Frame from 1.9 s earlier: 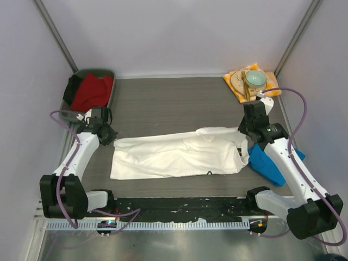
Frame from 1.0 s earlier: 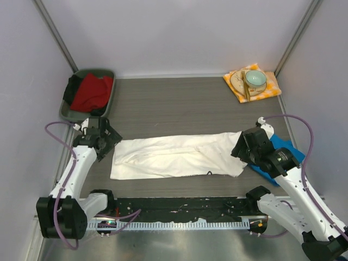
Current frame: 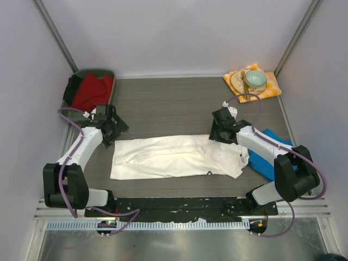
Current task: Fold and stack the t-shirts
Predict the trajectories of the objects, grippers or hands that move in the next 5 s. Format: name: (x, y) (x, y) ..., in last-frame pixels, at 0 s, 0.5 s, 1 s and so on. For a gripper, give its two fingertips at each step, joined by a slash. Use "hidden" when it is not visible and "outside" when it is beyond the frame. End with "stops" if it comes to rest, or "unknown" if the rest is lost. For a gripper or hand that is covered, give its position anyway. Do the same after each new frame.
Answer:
white t-shirt: (181, 156) (181, 156) (181, 156) (181, 156) (181, 156) (182, 157) (183, 158) (183, 158) (183, 157) (183, 149) (183, 140)
robot's left gripper: (112, 143)/(126, 131) (113, 143)/(126, 131) (113, 143)/(126, 131) (113, 143)/(127, 131) (113, 144)/(127, 131) (113, 143)/(127, 131) (114, 143)/(127, 131) (116, 144)/(129, 132) (119, 151)/(133, 141) (119, 152)/(133, 142) (122, 135)/(136, 126)
robot's right gripper: (212, 138)/(221, 140) (210, 139)/(218, 141) (214, 144)/(218, 145) (215, 147)/(215, 147) (199, 161)/(200, 161) (195, 172)/(200, 171) (197, 147)/(217, 147) (209, 140)/(227, 143) (211, 139)/(228, 143) (208, 134)/(225, 138) (209, 121)/(225, 125)

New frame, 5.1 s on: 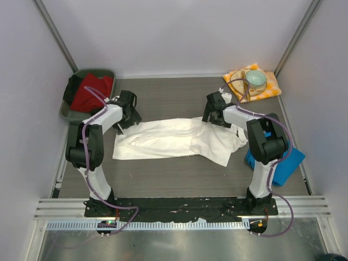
robot's left gripper: (122, 133)/(136, 124) (116, 123)/(130, 111) (104, 129)/(118, 116) (105, 133)/(119, 120) (106, 135)/(120, 122) (107, 140)/(121, 127) (114, 151)/(125, 140) (117, 149)/(123, 143) (118, 149)/(120, 146) (117, 147)/(119, 144) (119, 145)/(119, 144)
robot's right gripper: (208, 121)/(224, 125) (168, 126)/(185, 125) (147, 130)/(163, 129) (142, 139)/(158, 136) (145, 145)/(161, 141) (143, 144)/(159, 139) (142, 144)/(159, 139) (143, 143)/(159, 138) (143, 143)/(160, 137) stops

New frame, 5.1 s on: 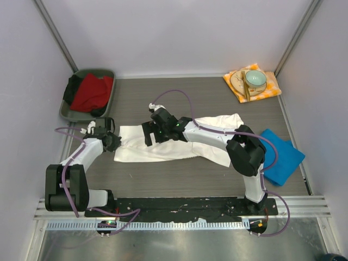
robot's left gripper: (119, 145)/(119, 144) (117, 137)/(117, 137) (114, 134)/(114, 134) (113, 133)/(113, 133) (112, 132)/(112, 132) (110, 133)/(110, 133) (108, 155)/(118, 140) (111, 137)/(121, 122) (124, 138)/(138, 127) (124, 141)/(139, 130) (125, 142)/(139, 132)
robot's right gripper: (146, 143)/(162, 137) (146, 143)/(162, 137) (143, 143)/(159, 138) (142, 145)/(157, 140) (139, 140)/(155, 135) (137, 143)/(153, 137) (139, 145)/(155, 139) (160, 127)/(178, 125) (215, 117)/(231, 126) (211, 118)/(226, 127) (207, 110)/(221, 118)

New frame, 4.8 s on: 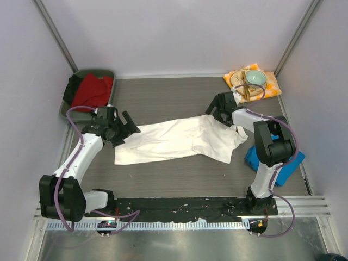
white t-shirt: (184, 139) (179, 129) (175, 119) (177, 119) (182, 121) (191, 124) (200, 127) stops
robot's left gripper: (125, 141)/(139, 131) (124, 142)/(138, 132) (130, 146)/(143, 135) (139, 146)/(152, 135) (153, 157)/(168, 150) (192, 168)/(210, 166) (200, 159)/(218, 159) (162, 177)/(180, 175) (172, 181)/(189, 177) (179, 182)/(191, 177) (186, 181)/(193, 178)
robot's right gripper: (208, 113)/(223, 121) (197, 89)/(209, 97) (187, 75)/(195, 85) (195, 61)/(205, 71) (206, 69)/(218, 79) (224, 89)/(240, 97) (226, 111)/(243, 118) (223, 148)/(239, 156) (221, 166)/(235, 174) (218, 170)/(231, 178) (213, 172)/(227, 179)

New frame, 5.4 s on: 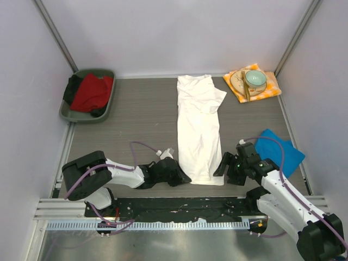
white t-shirt: (200, 127) (199, 128) (198, 128) (196, 126) (194, 125) (193, 121) (194, 118) (194, 116) stops
robot's left gripper: (189, 180)/(190, 180) (188, 180)/(188, 180) (182, 181)/(183, 181) (172, 186)/(173, 186) (180, 173)/(181, 173) (180, 159)/(180, 159) (182, 143)/(183, 143) (183, 135)/(183, 134) (182, 121)/(182, 120) (182, 119)/(183, 119) (174, 110)/(186, 99)
robot's right gripper: (214, 175)/(227, 181) (214, 178)/(223, 183) (214, 182)/(214, 182) (205, 183)/(205, 183) (204, 171)/(205, 171) (208, 160)/(209, 160) (210, 151)/(211, 151) (216, 134)/(217, 134) (212, 125)/(212, 126) (211, 119)/(211, 119) (204, 106)/(219, 114)

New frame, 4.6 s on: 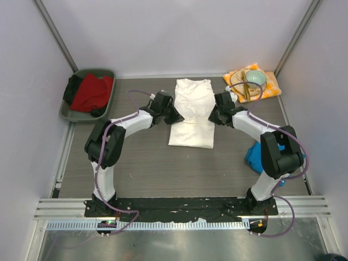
white t-shirt: (194, 113) (194, 113) (194, 113) (194, 113) (194, 113) (195, 113) (196, 113) (196, 113) (192, 117) (188, 128) (188, 130)
robot's left gripper: (182, 119)/(183, 119) (173, 107)/(185, 97) (165, 129)/(177, 119) (164, 146)/(175, 136) (170, 143)/(176, 137) (174, 143)/(174, 143) (175, 143)/(175, 143) (175, 143)/(175, 143) (174, 147)/(174, 147) (171, 162)/(171, 162) (168, 157)/(168, 157)
robot's right gripper: (211, 119)/(211, 119) (204, 105)/(219, 112) (208, 111)/(224, 118) (210, 133)/(226, 139) (210, 135)/(226, 142) (209, 138)/(224, 144) (209, 141)/(219, 146) (208, 142)/(217, 147) (211, 144)/(211, 144) (208, 157)/(208, 157) (207, 157)/(207, 157)

